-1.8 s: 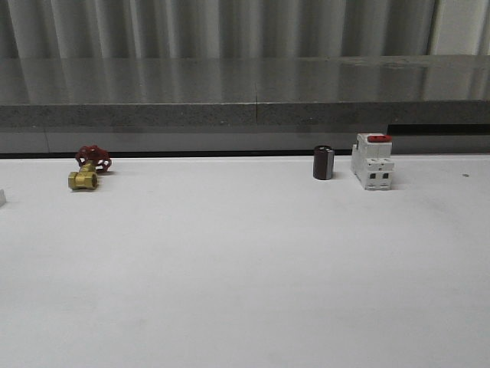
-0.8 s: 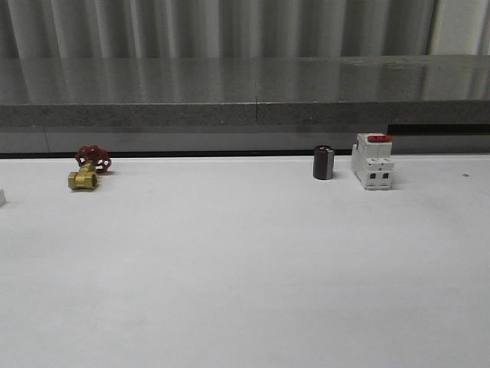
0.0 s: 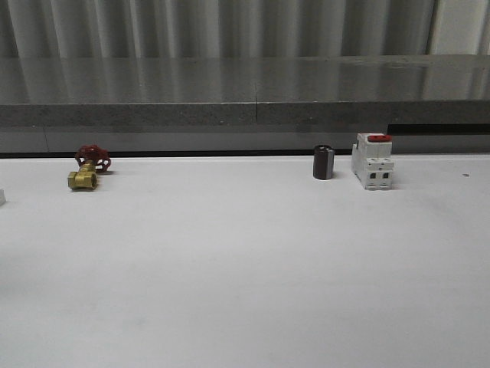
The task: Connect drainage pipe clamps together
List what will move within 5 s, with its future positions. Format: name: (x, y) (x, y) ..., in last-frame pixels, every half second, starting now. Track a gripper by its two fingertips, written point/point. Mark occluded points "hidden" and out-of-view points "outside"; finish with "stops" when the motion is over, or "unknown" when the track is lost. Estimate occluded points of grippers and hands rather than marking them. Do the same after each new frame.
white half-ring pipe clamp: (2, 198) (2, 198) hidden (6, 107) (83, 140) (156, 189) (191, 232) stops
robot's left gripper: outside outside outside outside (39, 142)/(51, 141) (153, 227)/(166, 225) (153, 215)/(193, 208) (156, 127)/(162, 127) outside outside outside

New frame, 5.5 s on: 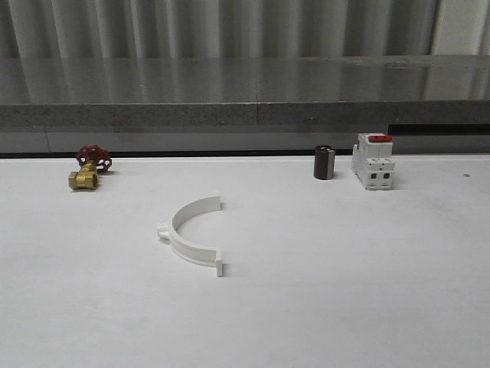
white half-ring pipe clamp: hidden hidden hidden hidden hidden hidden (400, 179) (320, 203) (268, 221) (255, 227) (252, 229)
robot's right gripper: outside outside outside outside outside outside (457, 191)/(478, 194) (331, 220)/(351, 223) (285, 234)/(302, 236) (272, 234)/(289, 237) (257, 231)/(296, 238)

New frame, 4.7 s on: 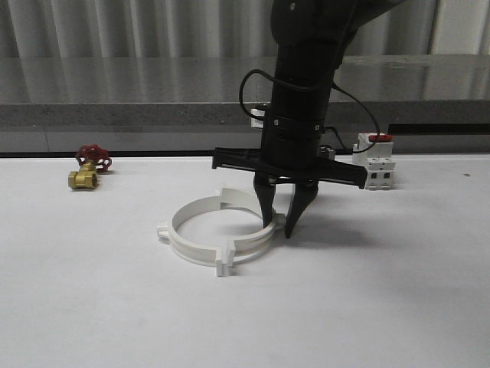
robot's right gripper: (270, 234)/(287, 237) (261, 227)/(307, 233) (330, 185)/(330, 185) (451, 159)/(451, 159) outside outside stops

